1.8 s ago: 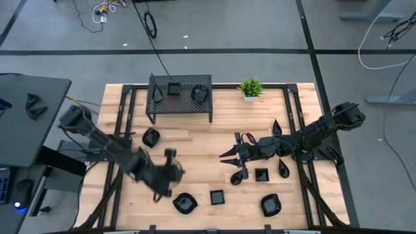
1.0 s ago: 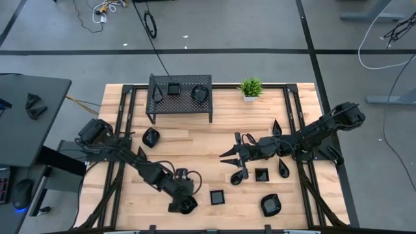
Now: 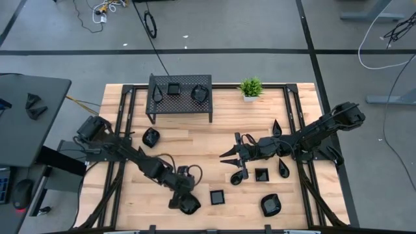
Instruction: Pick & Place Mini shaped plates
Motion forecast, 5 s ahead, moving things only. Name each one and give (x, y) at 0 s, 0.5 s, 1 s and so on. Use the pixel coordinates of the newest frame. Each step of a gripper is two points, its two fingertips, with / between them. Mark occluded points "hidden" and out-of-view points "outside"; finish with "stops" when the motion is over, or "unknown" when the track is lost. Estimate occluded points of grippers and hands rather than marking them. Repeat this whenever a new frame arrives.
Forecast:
black leaf-shaped mini plate: (189, 204) (207, 142) (205, 122) (202, 102) (200, 90) (202, 92) (203, 94) (203, 94) (203, 94) (202, 92) (200, 90)
robot's left gripper: (190, 194)/(190, 194) (202, 134)/(202, 134) (190, 86)/(190, 86) (191, 88)/(191, 88) (192, 89)/(192, 89) (195, 94)/(198, 94) (199, 97)/(203, 99) (209, 100)/(209, 100) (215, 101)/(215, 101) (210, 98)/(210, 98) (207, 96)/(207, 96)

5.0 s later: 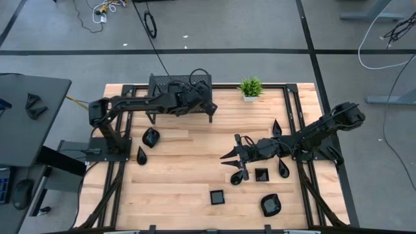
black teardrop mini plate: (238, 177) (238, 177) (238, 177) (238, 177) (238, 177) (238, 177) (233, 176) (217, 161) (209, 150) (209, 147) (202, 140)
robot's left gripper: (207, 96)/(207, 96) (189, 107)/(189, 107) (183, 146)/(184, 147) (182, 152)/(182, 152) (181, 147)/(181, 148) (180, 145)/(181, 145) (184, 144)/(184, 145) (194, 149)/(194, 150) (203, 145)/(205, 153) (209, 141)/(211, 146) (209, 142)/(209, 143)
robot's right gripper: (221, 163)/(220, 159) (221, 163)/(220, 159) (220, 162)/(219, 157) (219, 157)/(220, 153) (241, 175)/(246, 172) (240, 176)/(245, 173) (236, 172)/(237, 172) (216, 153)/(216, 153) (212, 143)/(212, 143) stops

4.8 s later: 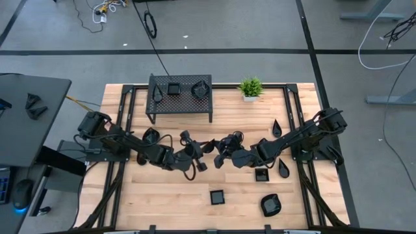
black teardrop mini plate: (209, 147) (193, 130) (177, 113) (161, 96) (159, 95) stops
robot's left gripper: (209, 142)/(209, 143) (208, 142)/(208, 143) (185, 128)/(185, 128) (160, 93)/(160, 93) (153, 88)/(154, 88) (154, 89)/(155, 90) (154, 89)/(157, 90) (169, 107)/(169, 107) (185, 141)/(185, 142) (202, 156)/(202, 156) (205, 156)/(205, 157)
robot's right gripper: (212, 142)/(213, 142) (212, 146)/(214, 142) (214, 152)/(217, 146) (214, 151)/(216, 146) (214, 151)/(216, 146) (214, 151)/(216, 147) (214, 151)/(216, 147) (214, 151)/(216, 147) (219, 156)/(221, 151) (255, 152)/(258, 147) (269, 163)/(270, 157)

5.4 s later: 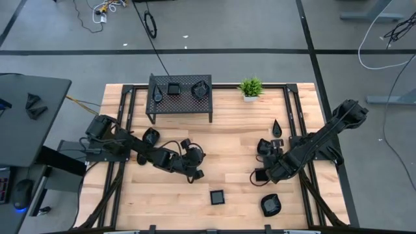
black leaf-shaped mini bowl: (265, 148) (256, 153) (235, 162) (224, 163) (223, 164) (222, 166) (222, 167) (222, 166) (211, 142) (201, 97) (198, 88)
robot's left gripper: (205, 155)/(205, 155) (206, 155)/(206, 156) (224, 163)/(223, 168) (222, 163)/(221, 170) (222, 166)/(220, 170) (220, 175)/(220, 175) (219, 175)/(219, 175) (220, 174)/(220, 174) (210, 156)/(210, 157) (199, 102)/(199, 102) (198, 96)/(198, 96)
robot's right gripper: (272, 161)/(271, 155) (265, 159)/(265, 158) (234, 171)/(234, 170) (227, 170)/(227, 170) (227, 172)/(227, 172) (226, 175)/(225, 172) (230, 181)/(228, 175) (236, 180)/(235, 175) (238, 176)/(238, 172) (230, 170)/(230, 168) (227, 165)/(227, 162)

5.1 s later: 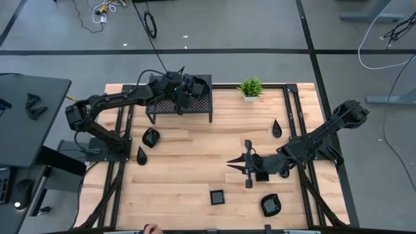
robot's left gripper: (198, 95)/(198, 96) (199, 96)/(198, 98) (198, 92)/(197, 97) (196, 89)/(195, 95) (200, 101)/(200, 101) (199, 98)/(199, 98) (197, 99)/(197, 99) (200, 96)/(200, 97) (206, 142)/(206, 142) (209, 167)/(209, 167) (216, 166)/(216, 166)
robot's right gripper: (227, 165)/(227, 162) (227, 165)/(227, 162) (227, 165)/(227, 162) (227, 165)/(227, 162) (227, 165)/(227, 162) (227, 165)/(227, 162) (227, 165)/(227, 162) (227, 165)/(227, 162) (226, 159)/(226, 157) (246, 169)/(247, 164) (263, 176)/(264, 168)

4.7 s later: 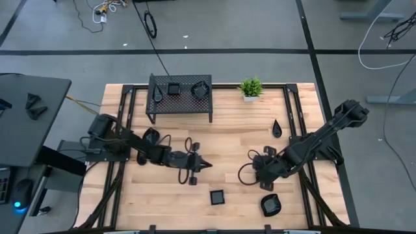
black square mini plate: (262, 175) (263, 174) (250, 160) (238, 146) (226, 131) (219, 133) (215, 135) (207, 127) (190, 108) (174, 88) (172, 86)
robot's left gripper: (212, 166)/(212, 166) (216, 163)/(216, 164) (216, 163)/(216, 164) (216, 155)/(216, 156) (210, 143)/(212, 149) (213, 132)/(215, 139) (211, 133)/(212, 134) (209, 131)/(209, 131) (190, 114)/(190, 114) (169, 85)/(170, 85) (169, 86)/(169, 86)
robot's right gripper: (257, 174)/(258, 167) (264, 173)/(265, 166) (263, 174)/(263, 171) (240, 163)/(240, 162) (232, 131)/(232, 131) (224, 133)/(224, 133) (222, 135)/(222, 134) (224, 142)/(228, 137) (225, 150)/(230, 143) (221, 150)/(225, 144) (221, 152)/(224, 146)

